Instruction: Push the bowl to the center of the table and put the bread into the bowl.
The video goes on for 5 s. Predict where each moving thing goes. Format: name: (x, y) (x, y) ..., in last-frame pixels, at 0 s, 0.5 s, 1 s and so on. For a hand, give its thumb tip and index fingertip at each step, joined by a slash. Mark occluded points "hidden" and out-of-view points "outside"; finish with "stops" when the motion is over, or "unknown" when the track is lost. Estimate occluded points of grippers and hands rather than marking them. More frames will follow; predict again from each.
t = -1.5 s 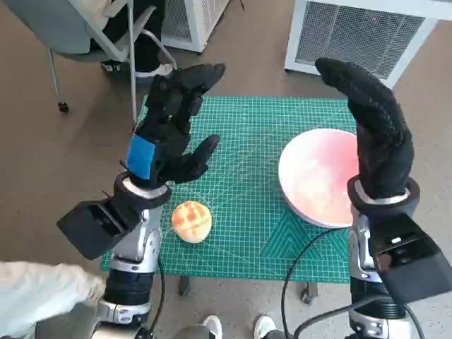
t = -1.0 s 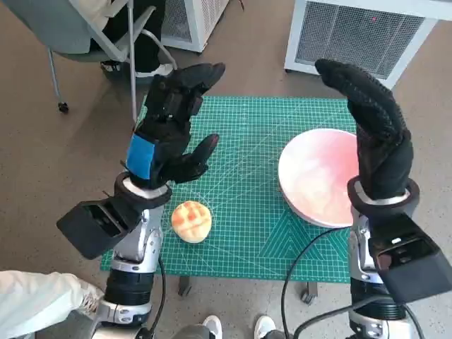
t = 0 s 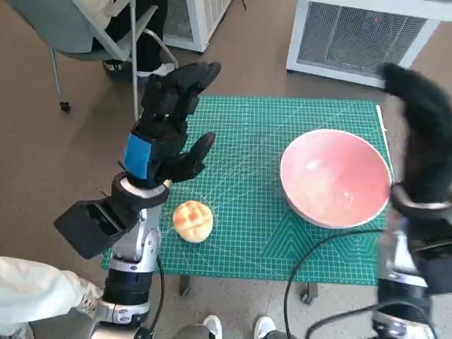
pink bowl: (333, 177) (333, 177) (333, 177) (333, 177) (333, 177) (318, 166) (297, 164) (277, 165) stops
hand on the left: (213, 135)/(218, 66) (210, 135)/(216, 66) (208, 134)/(213, 67) (203, 133)/(208, 66) (196, 134)/(201, 64) (189, 138)/(192, 69) (179, 139)/(179, 72) (170, 133)/(168, 72) (164, 132)/(154, 79) (150, 144)/(127, 92) (155, 170)/(136, 112)
hand on the right: (422, 117)/(381, 69) outside outside (451, 166)/(436, 152) (428, 151)/(401, 143) (399, 139)/(373, 133) (378, 129)/(352, 126) (357, 118)/(331, 117) (355, 107)/(329, 107) (389, 64)/(350, 48) (364, 95)/(309, 37)

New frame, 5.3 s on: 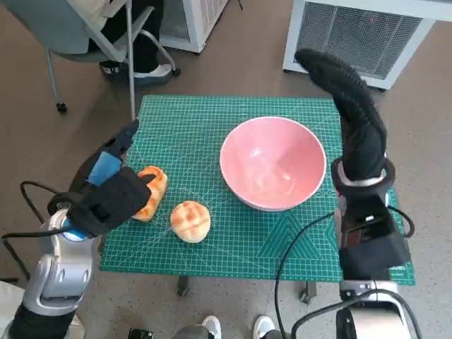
oblong golden bread: (145, 194) (145, 194) (145, 194) (148, 191) (152, 187) (155, 175) (156, 158) (157, 141) (188, 127) (238, 115) (268, 129)
hand on the left: (153, 177)/(136, 123) (153, 185)/(142, 140) (155, 193)/(149, 157) (159, 193)/(156, 164) (162, 190)/(160, 161) (164, 182)/(163, 151) (167, 171)/(165, 139) (169, 159)/(167, 126) (197, 152)/(201, 118) (241, 148)/(255, 113) (265, 159)/(285, 130)
hand on the right: (359, 117)/(298, 54) (356, 118)/(297, 54) (351, 123)/(293, 59) (349, 124)/(291, 61) (349, 124)/(291, 61) (349, 124)/(291, 62) (349, 124)/(292, 62) (349, 124)/(292, 62) (351, 125)/(294, 62) (353, 126)/(296, 63) (360, 129)/(304, 65)

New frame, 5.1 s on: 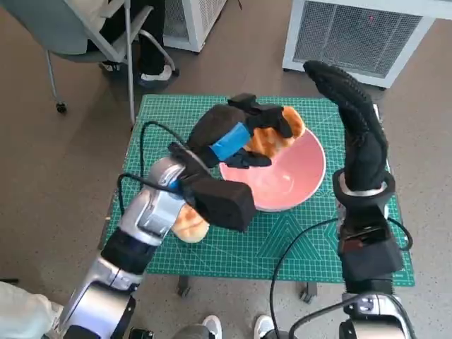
oblong golden bread: (273, 133) (267, 164) (266, 162) (268, 168) (272, 178) stops
round bread bun: (191, 222) (191, 222) (191, 222) (191, 222) (191, 222) (191, 222) (191, 222) (192, 220) (189, 217) (185, 197) (198, 174)
hand on the left: (269, 162)/(290, 135) (259, 182)/(289, 150) (243, 176)/(279, 129) (211, 178)/(250, 124) (171, 200)/(208, 153) (166, 226)/(202, 186) (177, 236)/(212, 197) (188, 237)/(221, 200) (189, 233)/(216, 206) (186, 214)/(208, 193) (198, 193)/(220, 170)
hand on the right: (362, 129)/(307, 66) (370, 134)/(314, 67) (371, 136)/(315, 67) (372, 137)/(316, 69) (371, 140)/(315, 72) (371, 141)/(315, 72) (371, 141)/(314, 73) stops

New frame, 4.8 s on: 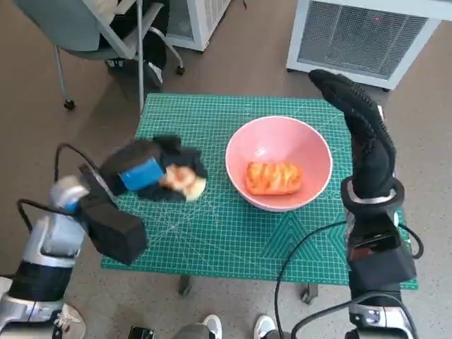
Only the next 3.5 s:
round bread bun: (184, 179) (219, 166) (254, 153) (275, 146) (277, 147) (276, 151) stops
hand on the left: (184, 198)/(205, 176) (217, 185)/(243, 161) (250, 172)/(282, 146) (267, 170)/(307, 134) (275, 156)/(309, 100) (265, 132)/(277, 63) (247, 127)/(249, 58) (238, 130)/(241, 63)
hand on the right: (371, 142)/(311, 74) (371, 141)/(312, 73) (372, 141)/(313, 72) (378, 140)/(319, 70) (390, 141)/(332, 70) (400, 137)/(341, 66) (400, 130)/(342, 58) (396, 125)/(335, 54)

